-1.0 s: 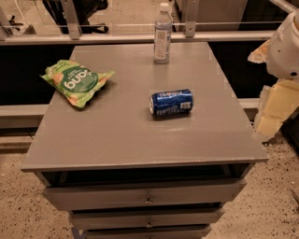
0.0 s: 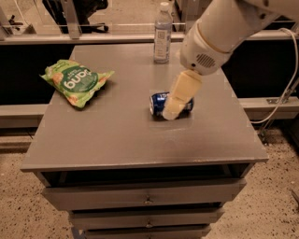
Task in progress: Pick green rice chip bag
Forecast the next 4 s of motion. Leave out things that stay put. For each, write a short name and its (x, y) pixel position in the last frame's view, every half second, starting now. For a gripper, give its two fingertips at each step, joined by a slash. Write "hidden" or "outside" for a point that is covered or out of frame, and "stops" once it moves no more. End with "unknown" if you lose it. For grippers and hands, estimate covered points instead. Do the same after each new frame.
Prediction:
green rice chip bag: (77, 83) (77, 83) (77, 83) (77, 83) (77, 83) (77, 83) (77, 83) (75, 81) (73, 73)
robot gripper: (168, 117)/(178, 55) (155, 113)/(167, 54) (143, 110)/(157, 53) (102, 98)/(118, 50) (74, 93)/(91, 51) (56, 93)/(73, 55) (52, 93)/(70, 59) (57, 88)/(69, 65) (64, 77)/(68, 69)

